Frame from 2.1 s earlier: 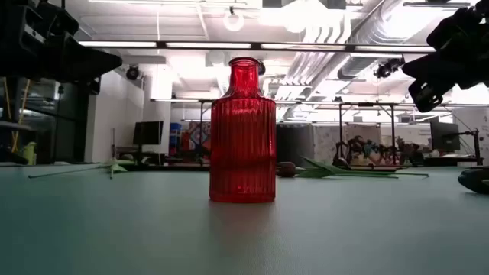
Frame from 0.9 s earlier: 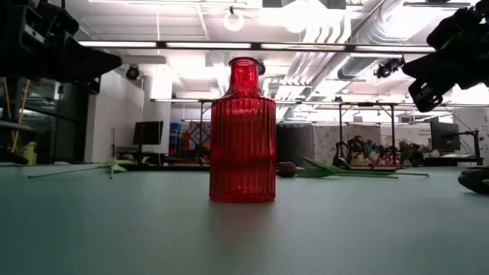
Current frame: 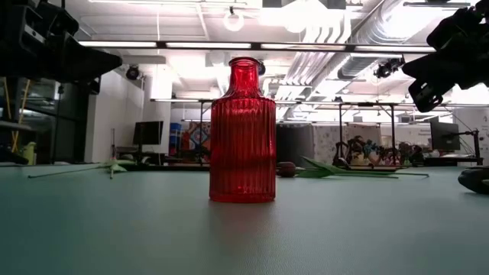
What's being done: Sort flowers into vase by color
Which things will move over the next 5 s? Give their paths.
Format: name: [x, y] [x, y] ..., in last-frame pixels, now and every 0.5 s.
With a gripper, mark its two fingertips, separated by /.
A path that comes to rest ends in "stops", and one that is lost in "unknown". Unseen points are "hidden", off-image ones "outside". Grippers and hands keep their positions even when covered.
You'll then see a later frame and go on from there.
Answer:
dark purple tulip: [477, 181] [477, 181] [477, 181] [477, 181] [477, 181] [477, 181] [476, 181] [471, 178] [432, 102] [273, 12] [269, 32]
robot's right gripper: [406, 71]/[406, 71] [406, 71]/[406, 71] [406, 71]/[406, 71] [391, 9]/[391, 9] outside outside outside outside [440, 115]/[440, 115] outside [265, 34]/[265, 34]

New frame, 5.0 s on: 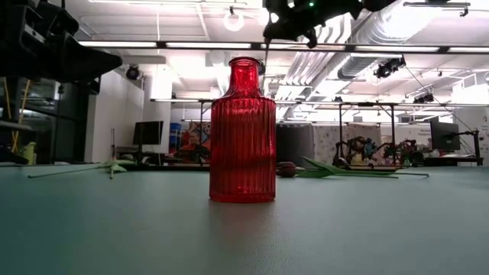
dark purple tulip: [269, 32] [260, 50] [272, 67] [272, 69] [273, 72] stops
robot's left gripper: [122, 63]/[122, 63] [122, 63]/[122, 63] [122, 63]/[122, 63] [122, 63]/[122, 63] [122, 63]/[122, 63] [122, 63]/[122, 63] [116, 10]/[116, 10] [147, 53]/[150, 47] [109, 135]/[129, 131] [127, 140]/[145, 134] [123, 105]/[139, 96]
robot's right gripper: [265, 34]/[265, 34] [257, 44]/[257, 44] [259, 42]/[269, 52] [290, 22]/[301, 37] outside outside [331, 110]/[349, 130] [337, 119]/[352, 121] [333, 119]/[343, 118] [324, 104]/[333, 113] [332, 57]/[335, 76]

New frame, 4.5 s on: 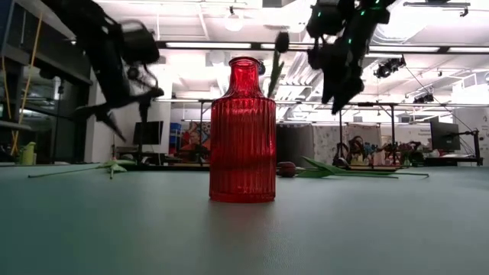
dark purple tulip: [99, 167] [99, 167] [99, 167] [99, 167] [100, 167] [111, 154] [162, 90] [212, 26] [235, 24] [241, 28] [245, 31]
robot's left gripper: [127, 140]/[145, 134] [123, 105]/[139, 96] [96, 143]/[116, 144] [92, 156]/[109, 161] [88, 161]/[103, 167] [101, 165]/[102, 166] [127, 108]/[127, 108] [216, 22]/[216, 22] [242, 37]/[242, 37] [248, 47]/[248, 47] [254, 47]/[254, 47]
robot's right gripper: [324, 104]/[333, 113] [332, 57]/[335, 76] [322, 60]/[330, 75] [320, 59]/[329, 74] [320, 59]/[329, 75] [321, 60]/[331, 75] [315, 48]/[323, 63] outside outside outside outside

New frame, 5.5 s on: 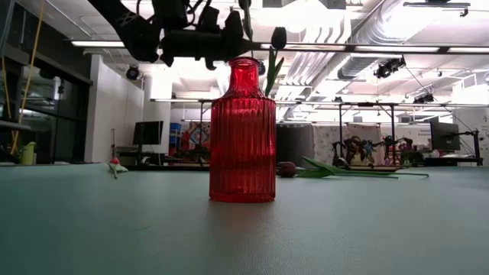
dark purple tulip: [249, 34] [251, 44] [250, 50] [241, 69] stops
robot's left gripper: [253, 46]/[253, 46] [254, 55]/[254, 55] [253, 60]/[258, 56] [238, 58]/[247, 50] [228, 39]/[235, 30] outside outside outside outside outside [198, 13]/outside

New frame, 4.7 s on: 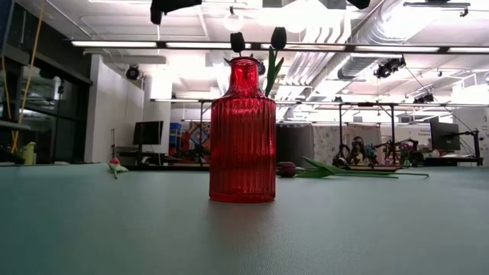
red tulip: [116, 167] [116, 167] [116, 167] [116, 167] [127, 161] [145, 129] [182, 47] [223, 7] [237, 6] [236, 12] [240, 16]
robot's left gripper: [201, 2]/outside [188, 39]/[195, 21] [126, 135]/[145, 137] [111, 161]/[131, 163] [114, 172]/[126, 174] [146, 133]/[146, 133] [187, 22]/[187, 21] outside outside outside outside
robot's right gripper: outside outside outside/[334, 24] outside/[335, 25] outside/[335, 25] outside/[337, 27] outside/[337, 27] outside/[336, 26] outside/[336, 25] stops

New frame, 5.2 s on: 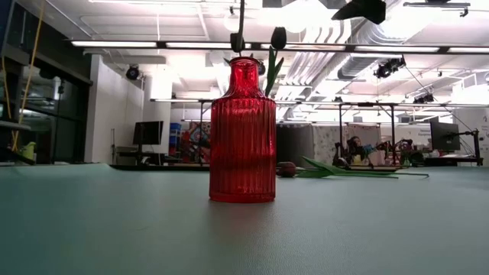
red tulip: [241, 17] [245, 19] [249, 21] [252, 23] [247, 46] [242, 65] stops
robot's right gripper: outside/[332, 19] outside/[329, 15] outside/[328, 15] outside/[328, 15] outside/[335, 8] outside outside outside [471, 118]/[472, 119] outside outside

